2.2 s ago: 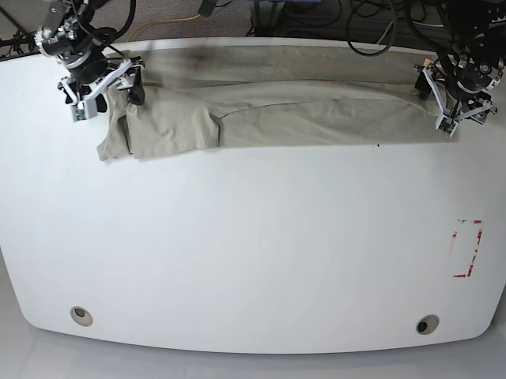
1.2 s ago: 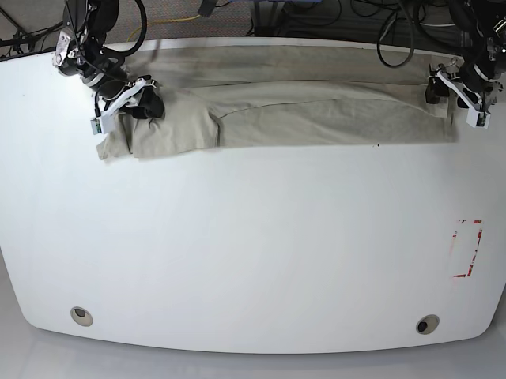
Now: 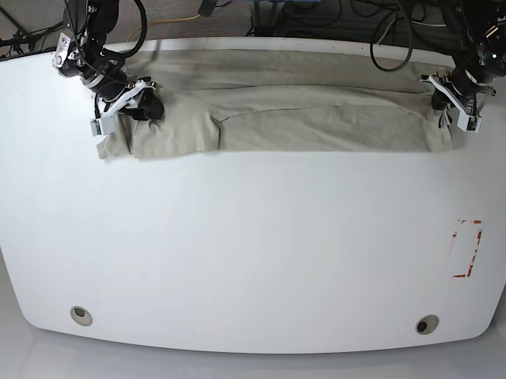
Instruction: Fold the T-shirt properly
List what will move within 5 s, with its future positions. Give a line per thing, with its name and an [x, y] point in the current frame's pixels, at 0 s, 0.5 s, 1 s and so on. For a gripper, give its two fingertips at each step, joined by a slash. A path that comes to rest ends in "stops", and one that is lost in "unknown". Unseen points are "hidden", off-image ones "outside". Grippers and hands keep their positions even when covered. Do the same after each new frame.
beige T-shirt: [269, 103] [247, 106] [236, 105] [229, 104] [229, 104] [229, 104] [227, 110] [226, 119] [224, 128] [247, 133] [269, 135]
robot's left gripper: [441, 108]/[438, 107] [356, 118]/[354, 117] [295, 118]/[293, 116] [269, 125]/[251, 105] [305, 143]/[286, 125] [323, 114]/[321, 112] [328, 113]/[326, 111] [331, 122]/[329, 120] [320, 140]/[317, 139] [297, 141]/[294, 140] [297, 140]/[294, 139]
robot's right gripper: [157, 119]/[146, 119] [157, 120]/[147, 120] [157, 120]/[147, 120] [157, 120]/[147, 120] [154, 125]/[141, 126] [104, 132]/[86, 127] [123, 114]/[108, 109] [147, 112]/[145, 112] [135, 142]/[132, 143] [205, 152]/[201, 153] [258, 144]/[254, 146]

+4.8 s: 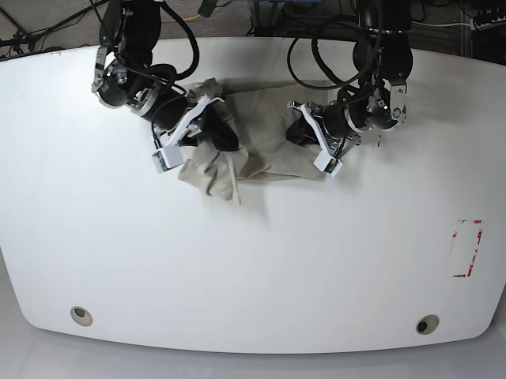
beige T-shirt: [264, 135] [275, 135] [286, 135] stops
robot's left gripper: [297, 140]/[294, 139] [297, 140]/[294, 139] [322, 149]/[301, 139] [407, 151]/[389, 146] [479, 142]/[461, 139] [488, 125]/[470, 122] [488, 126]/[471, 124] [483, 120]/[466, 118] [482, 119]/[465, 117] [482, 116]/[465, 114] [481, 113]/[464, 110]
robot's right gripper: [233, 149]/[230, 151] [282, 144]/[278, 147] [298, 141]/[265, 160] [294, 113]/[265, 134] [311, 99]/[286, 122] [356, 109]/[334, 141] [297, 101]/[271, 128] [292, 90]/[268, 114] [281, 101]/[256, 123] [324, 85]/[302, 112] [358, 102]/[338, 136]

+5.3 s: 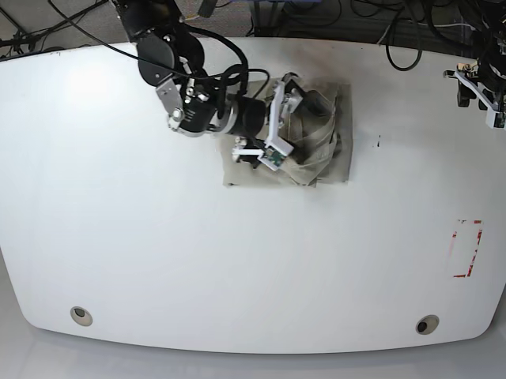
robot's left gripper: [482, 112]/[465, 110] [481, 113]/[464, 110] [482, 113]/[465, 110] [481, 113]/[464, 111] [476, 116]/[459, 113] [478, 118]/[460, 115] [465, 126]/[447, 121] [463, 126]/[445, 121] [445, 130]/[428, 123] [383, 144]/[366, 131] [299, 136]/[286, 119]
robot's right gripper: [323, 119]/[300, 149] [284, 131]/[258, 155] [373, 152]/[349, 178] [327, 138]/[304, 168] [322, 91]/[301, 120] [379, 104]/[359, 132] [340, 150]/[316, 179] [354, 142]/[332, 167] [384, 165]/[361, 190] [291, 211]/[271, 227] [250, 187]/[247, 190]

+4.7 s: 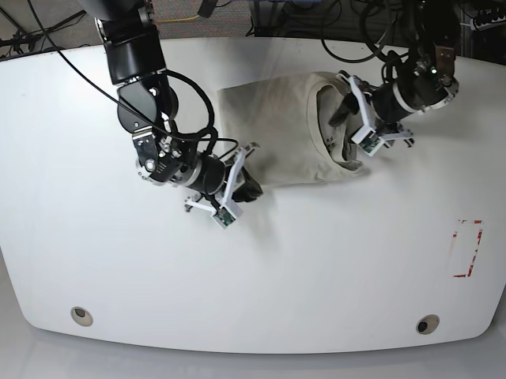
beige T-shirt: [288, 131] [289, 132] [294, 158] [313, 163] [353, 168] [385, 166] [417, 163] [484, 135] [500, 131] stops
robot's left gripper: [347, 145]/[331, 130] [299, 136]/[287, 120] [334, 175]/[323, 161] [357, 209]/[345, 194] [362, 214]/[347, 199] [362, 182]/[333, 171] [430, 160]/[402, 158] outside/[492, 131] outside/[500, 167] [472, 183]/[442, 182] [417, 117]/[386, 114]
robot's right gripper: [259, 198]/[256, 201] [242, 183]/[239, 185] [235, 176]/[232, 179] [260, 143]/[257, 146] [317, 128]/[314, 132] [250, 162]/[246, 166] [197, 175]/[192, 178] [199, 171]/[195, 174] [198, 166]/[193, 169] [173, 177]/[168, 180] [145, 126]/[141, 127]

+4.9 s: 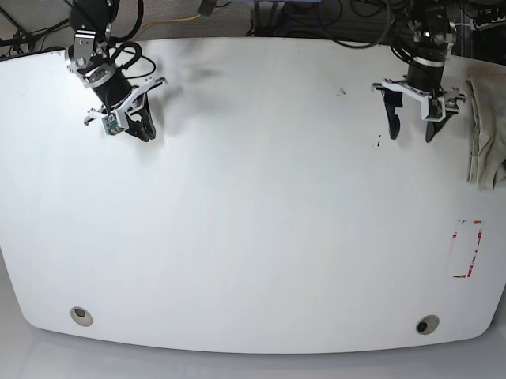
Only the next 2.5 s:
robot's left gripper: [428, 142]/[397, 139] [408, 52]/[377, 49] outside outside [369, 4]/[348, 3] [369, 7]/[347, 5]
robot's right gripper: [151, 141]/[147, 143] [142, 69]/[138, 70] outside outside outside [178, 11]/[174, 11]

